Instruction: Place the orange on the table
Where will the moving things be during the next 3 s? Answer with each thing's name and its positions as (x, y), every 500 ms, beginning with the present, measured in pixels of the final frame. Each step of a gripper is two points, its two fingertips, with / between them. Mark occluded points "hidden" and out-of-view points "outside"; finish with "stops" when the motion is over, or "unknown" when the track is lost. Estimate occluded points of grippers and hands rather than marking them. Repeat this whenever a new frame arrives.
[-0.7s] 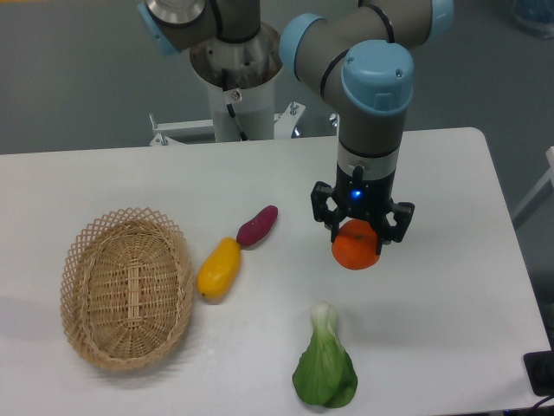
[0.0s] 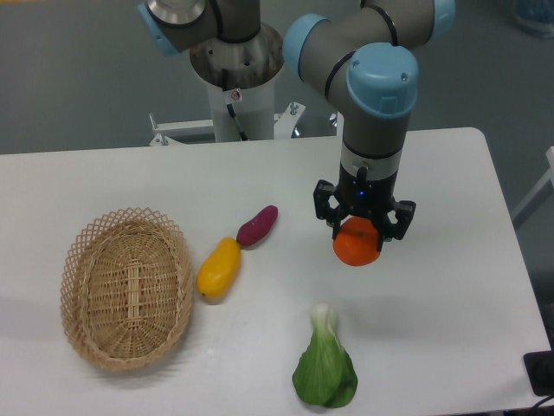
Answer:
orange: (357, 242) (349, 250) (341, 257) (332, 262) (328, 265) stops
gripper: (372, 246)/(342, 238) (362, 249)/(335, 238) (355, 259)/(331, 250) (344, 263)/(321, 255) (342, 268)/(315, 258) (349, 269)/(311, 254) (365, 271)/(319, 256)

